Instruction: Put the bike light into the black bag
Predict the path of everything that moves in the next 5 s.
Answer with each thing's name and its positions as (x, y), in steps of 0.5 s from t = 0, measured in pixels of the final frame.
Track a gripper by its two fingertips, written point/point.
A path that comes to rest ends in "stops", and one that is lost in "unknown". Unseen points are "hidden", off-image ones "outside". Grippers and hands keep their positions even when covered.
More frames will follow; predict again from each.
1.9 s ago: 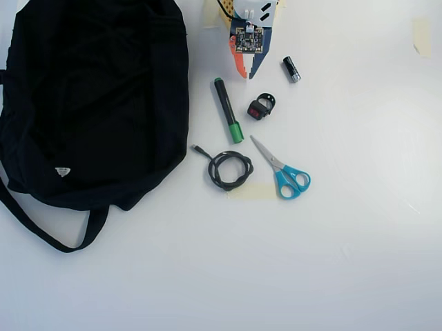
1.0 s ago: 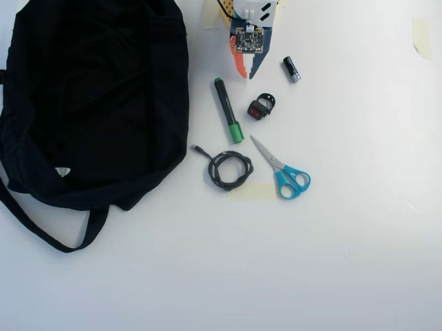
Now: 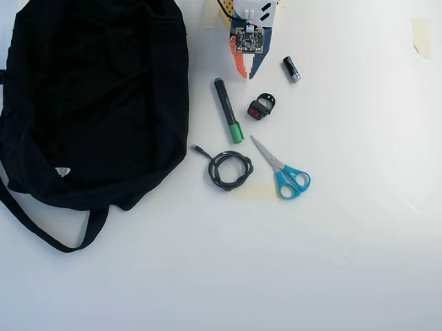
gripper: (249, 74)/(249, 74) (265, 93)/(265, 93) (315, 146)/(314, 146) (308, 172)/(307, 172) (309, 173)/(309, 173) (290, 147)/(290, 147) (283, 109)/(283, 109) (279, 100)/(279, 100) (272, 92)/(272, 92) (270, 105)/(270, 106) (268, 109)/(262, 126)

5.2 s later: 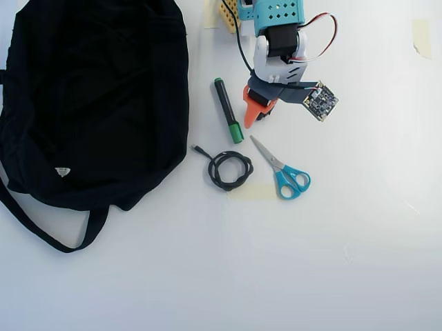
gripper: (268, 111)/(262, 128) (269, 109)/(263, 126) (269, 105)/(263, 122) (270, 104)/(265, 121) (270, 110)/(265, 126) (269, 106)/(264, 123) (267, 105)/(262, 122) (268, 108)/(263, 124) (268, 109)/(266, 115) (268, 109)/(267, 113) (271, 115)/(270, 119)

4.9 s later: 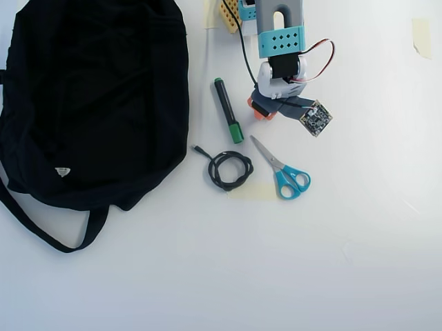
black bike light with strap: hidden hidden (287, 69) (268, 46) (203, 47) (125, 36) (88, 38) (90, 70) (90, 77) stops
gripper: (270, 113)/(268, 117) (274, 101)/(272, 105) (282, 87)/(279, 91) (269, 66)/(265, 68) (199, 67)/(193, 66) (117, 43)/(111, 40) (76, 40)/(71, 36) (98, 23)/outside (244, 63)/(244, 63) (251, 71)/(251, 71) (249, 74)/(249, 74)

